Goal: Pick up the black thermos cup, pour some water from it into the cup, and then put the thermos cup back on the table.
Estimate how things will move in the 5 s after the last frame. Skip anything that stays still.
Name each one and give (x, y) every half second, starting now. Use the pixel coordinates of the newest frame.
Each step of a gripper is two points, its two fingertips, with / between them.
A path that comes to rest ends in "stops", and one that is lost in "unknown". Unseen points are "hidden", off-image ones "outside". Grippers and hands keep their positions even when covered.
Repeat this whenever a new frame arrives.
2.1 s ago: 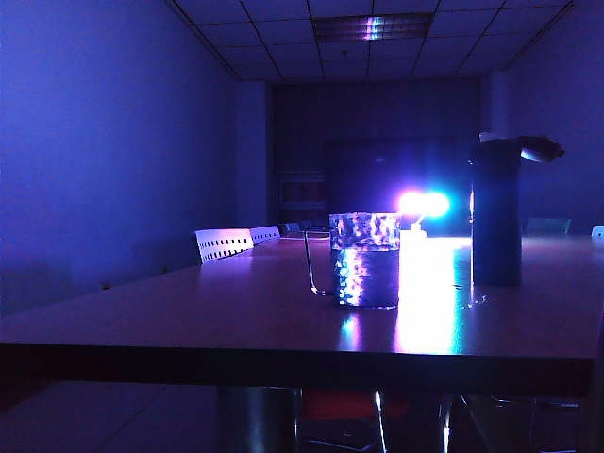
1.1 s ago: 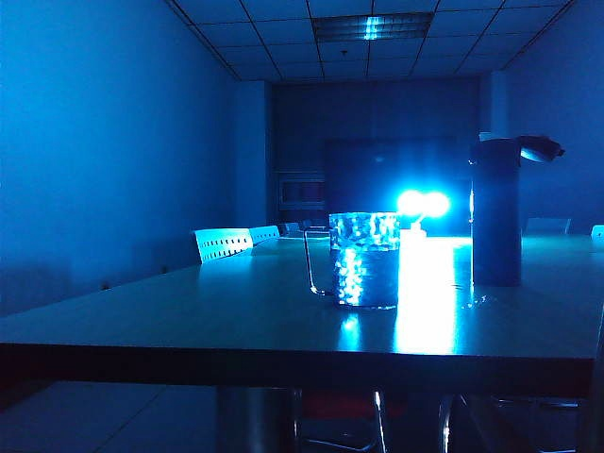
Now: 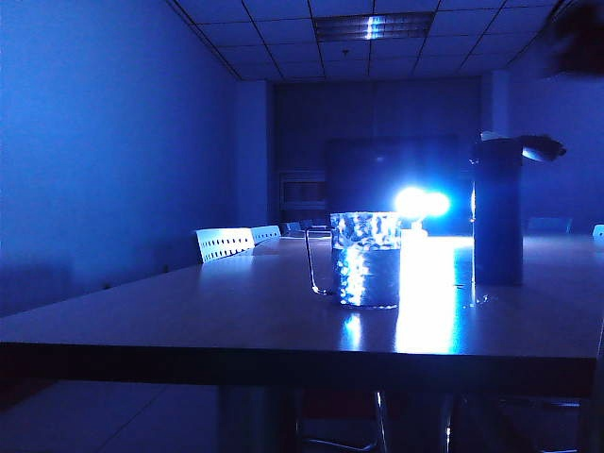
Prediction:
black thermos cup: (498, 210) (498, 210) (498, 210) (496, 209) (491, 209) (488, 191) (485, 160) (486, 134) (475, 122) (453, 144) (455, 169)
right gripper: (542, 68)/(557, 72) (499, 156)/(526, 158) (489, 178)/(517, 179) (479, 201)/(502, 201) (477, 210)/(491, 209) (476, 195)/(487, 194) (473, 167)/(485, 166) (475, 136)/(485, 138) (467, 125)/(475, 128) (447, 150)/(454, 151) (449, 173)/(456, 173)

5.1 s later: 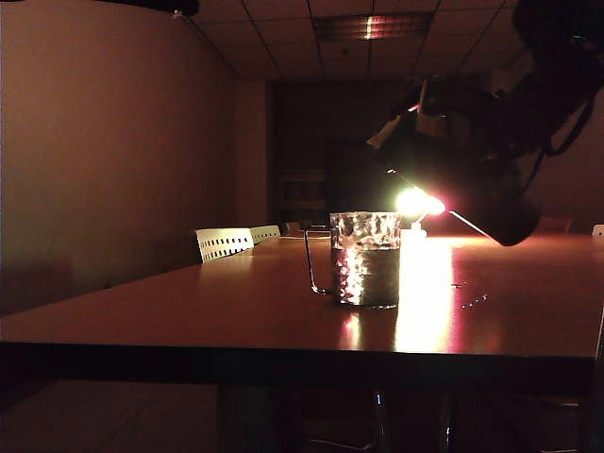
black thermos cup: (456, 176) (458, 176) (458, 176) (460, 182) (466, 191) (460, 181) (454, 174) (451, 169) (448, 166) (446, 162) (445, 160)
right gripper: (449, 179)/(456, 179) (452, 180)/(459, 180) (452, 180)/(459, 180) (454, 186)/(461, 185) (460, 195)/(466, 194) (457, 186)/(462, 185) (452, 179)/(458, 178) (450, 174)/(456, 173) (449, 171)/(455, 170) (447, 167)/(453, 166) (446, 164)/(452, 163)

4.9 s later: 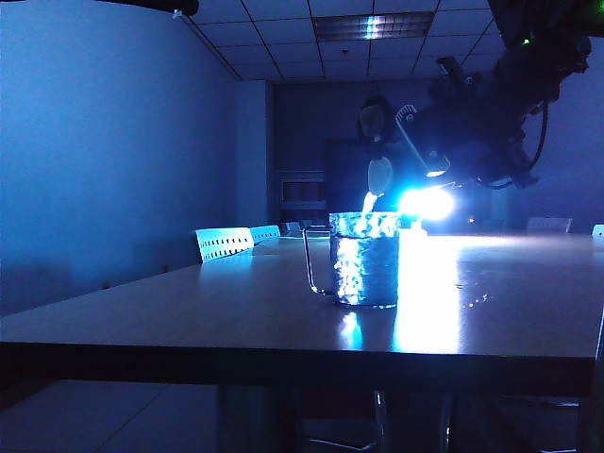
black thermos cup: (445, 160) (445, 160) (445, 160) (444, 159) (442, 159) (444, 163) (461, 152) (475, 142) (473, 140) (474, 138) (473, 121)
right gripper: (446, 164)/(452, 163) (446, 164)/(452, 163) (446, 164)/(452, 163) (445, 164)/(450, 163) (441, 164)/(446, 164) (441, 168)/(447, 168) (455, 157)/(463, 158) (468, 147)/(476, 148) (465, 144)/(474, 145) (466, 141)/(475, 142) (464, 122)/(474, 124)

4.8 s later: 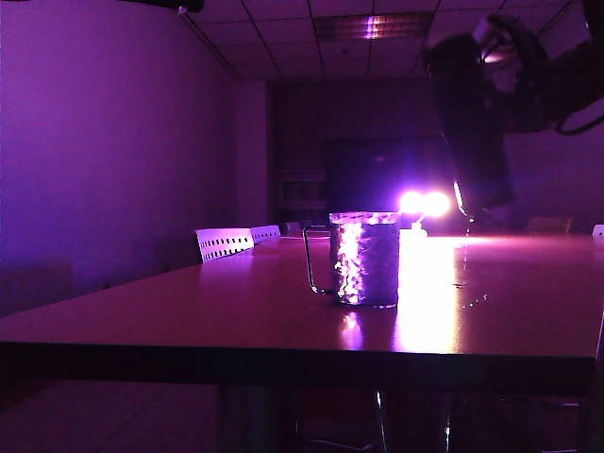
black thermos cup: (471, 122) (476, 119) (484, 131) (491, 157) (512, 176) (542, 193) (542, 203) (542, 210) stops
right gripper: (462, 124)/(472, 126) (467, 119)/(478, 121) (474, 131)/(486, 133) (481, 157)/(493, 158) (502, 177)/(515, 177) (531, 193)/(546, 192) (531, 203)/(546, 202) (531, 207)/(546, 207) (527, 206)/(551, 205) (522, 193)/(558, 193) (521, 170)/(563, 172)

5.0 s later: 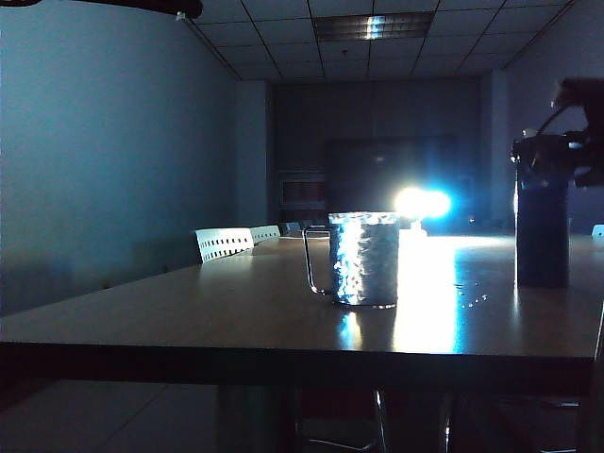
right gripper: (521, 170)/(563, 172) (541, 151)/(583, 152) outside outside outside outside outside outside outside outside outside
left gripper: outside outside outside outside (70, 6)/(68, 11) (62, 36)/(60, 42) outside outside outside outside outside

